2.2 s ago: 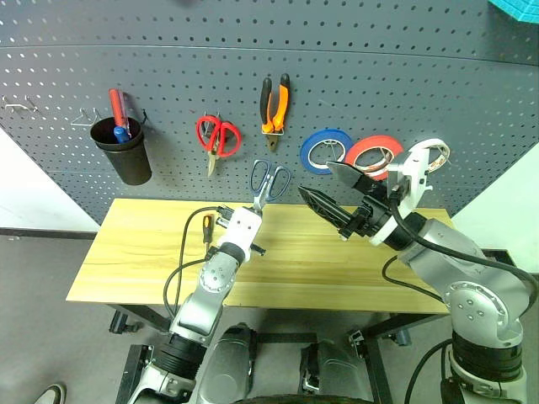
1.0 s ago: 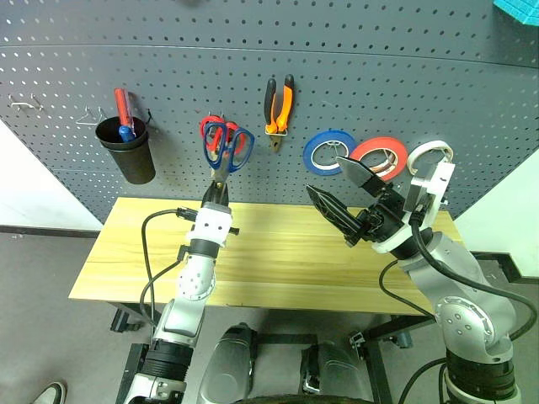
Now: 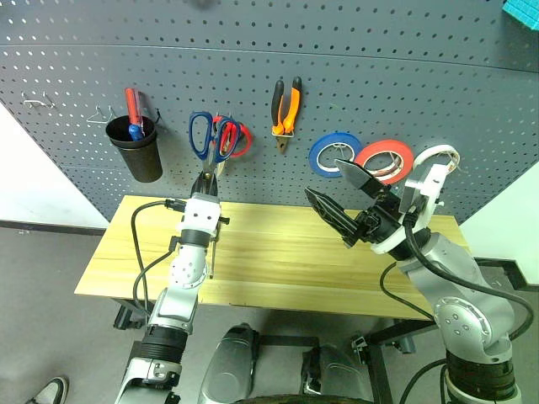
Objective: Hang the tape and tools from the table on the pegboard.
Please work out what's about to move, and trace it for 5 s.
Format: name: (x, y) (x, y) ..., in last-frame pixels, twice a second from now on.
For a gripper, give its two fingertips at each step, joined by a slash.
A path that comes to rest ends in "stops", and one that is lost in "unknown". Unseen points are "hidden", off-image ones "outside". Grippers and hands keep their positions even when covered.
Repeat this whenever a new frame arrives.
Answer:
blue-handled scissors: (211, 146) (215, 144) (219, 146) (219, 148) (220, 149) (224, 148) (228, 149) stops
left gripper: (203, 172)/(213, 173) (206, 169)/(216, 171) (209, 169)/(219, 171) (210, 171)/(220, 173) (211, 171)/(222, 173) (215, 170)/(225, 172) (220, 171)/(231, 173) (215, 172)/(238, 179) (193, 187)/(228, 196) (182, 206)/(219, 211) (191, 220)/(223, 224)
right gripper: (304, 188)/(334, 159) (304, 189)/(334, 161) (305, 189)/(335, 162) (305, 192)/(335, 165) (304, 195)/(333, 169) (304, 195)/(333, 168) (302, 196)/(328, 164) (301, 197)/(328, 165) (300, 199)/(326, 168) (298, 199)/(323, 169) (283, 225)/(307, 194)

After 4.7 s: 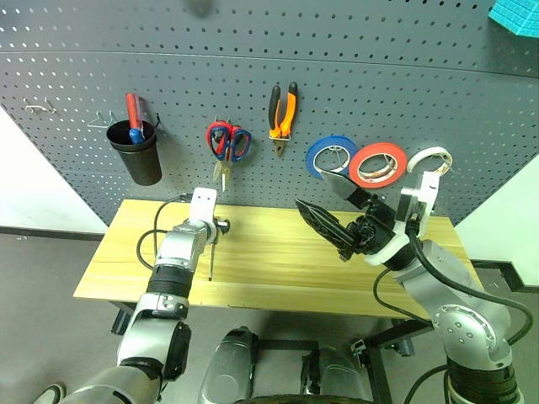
blue-handled scissors: (229, 151) (229, 151) (228, 151) (226, 151) (225, 151) (225, 151) (228, 151) (229, 152) (231, 154) (246, 155) (260, 156)
orange and black screwdriver: (214, 241) (214, 241) (214, 241) (214, 241) (213, 241) (212, 241) (210, 241) (211, 234) (216, 186) (188, 145) (153, 72)
left gripper: (190, 215)/(227, 220) (192, 223)/(221, 226) (192, 224)/(221, 227) (192, 225)/(221, 229) (194, 228)/(220, 231) (201, 232)/(216, 234) (205, 235)/(213, 237) (207, 230)/(215, 232) (211, 188)/(220, 190) (181, 145)/(195, 147) (145, 72)/(162, 74)
right gripper: (296, 199)/(320, 170) (275, 242)/(298, 210) (275, 243)/(298, 211) (275, 243)/(297, 211) (276, 243)/(300, 211) (277, 244)/(302, 211) (277, 244)/(301, 211) (282, 233)/(304, 198) (292, 226)/(310, 186) (299, 224)/(314, 180) (303, 221)/(316, 177)

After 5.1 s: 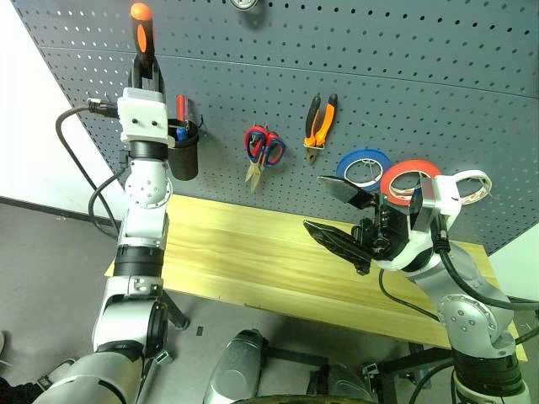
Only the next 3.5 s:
blue-handled scissors: (263, 156) (255, 154) (247, 152) (234, 149) (229, 148) (226, 148) (227, 149) (233, 157)
orange and black screwdriver: (147, 56) (149, 63) (151, 70) (150, 74) hidden hidden hidden (159, 135)
left gripper: (138, 56)/(155, 57) (141, 63)/(157, 64) (143, 70)/(160, 71) (142, 75)/(157, 76) (115, 65)/(164, 70) (100, 54)/(162, 58) (90, 12)/(169, 22) (204, 158)/(238, 182)
right gripper: (303, 221)/(317, 177) (305, 227)/(319, 184) (308, 234)/(321, 191) (310, 238)/(324, 195) (310, 239)/(324, 197) (309, 239)/(324, 198) (308, 233)/(323, 194) (335, 210)/(362, 194)

